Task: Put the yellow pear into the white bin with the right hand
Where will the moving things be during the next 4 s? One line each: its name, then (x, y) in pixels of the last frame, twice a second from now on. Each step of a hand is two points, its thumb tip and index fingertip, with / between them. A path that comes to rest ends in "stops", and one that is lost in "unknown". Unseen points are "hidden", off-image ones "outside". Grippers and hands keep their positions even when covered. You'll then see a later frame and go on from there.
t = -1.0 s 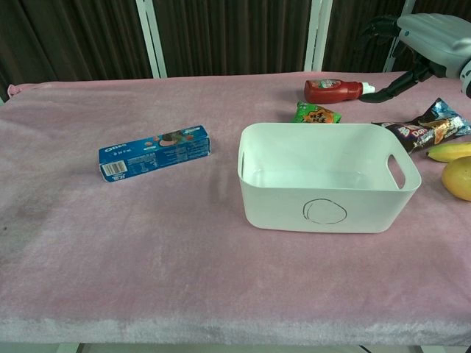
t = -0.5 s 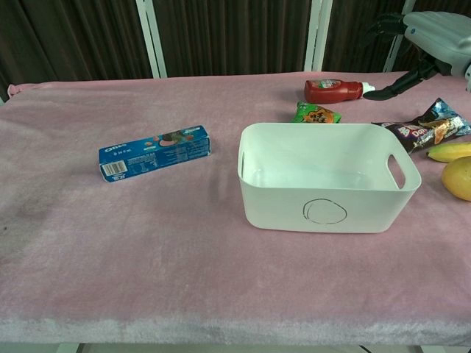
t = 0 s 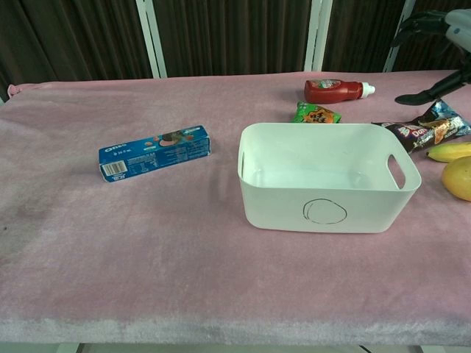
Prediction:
yellow pear: (469, 177) (469, 177) (469, 177) (468, 176) (467, 168) (464, 115) (380, 129) (341, 152) (291, 177)
right robot hand: (396, 100)/(392, 46) outside outside (470, 186)/(467, 128) (470, 187)/(463, 148) (470, 143)/(453, 98) (387, 162)/(369, 106) (385, 169)/(355, 93) outside

